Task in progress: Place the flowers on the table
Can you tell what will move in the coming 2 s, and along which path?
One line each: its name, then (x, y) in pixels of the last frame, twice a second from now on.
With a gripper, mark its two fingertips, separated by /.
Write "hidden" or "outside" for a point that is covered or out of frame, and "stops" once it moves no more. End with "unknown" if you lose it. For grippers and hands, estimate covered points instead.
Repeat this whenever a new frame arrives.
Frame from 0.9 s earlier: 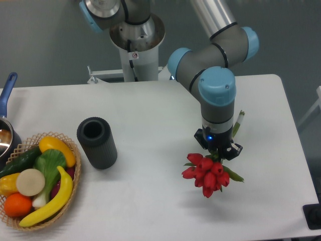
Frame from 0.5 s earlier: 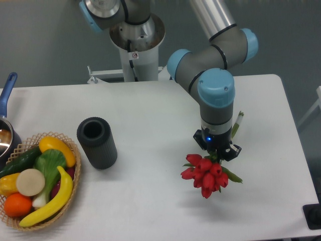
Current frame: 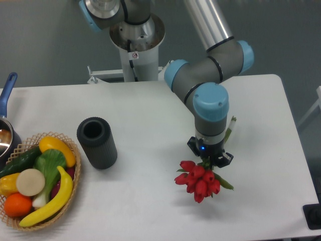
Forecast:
bunch of red tulips: (204, 171) (200, 178) (193, 181) (189, 183) (189, 183)
gripper: (211, 165)/(210, 165) (213, 173)/(195, 164) (223, 172)/(197, 161) (243, 157)/(216, 146) unknown

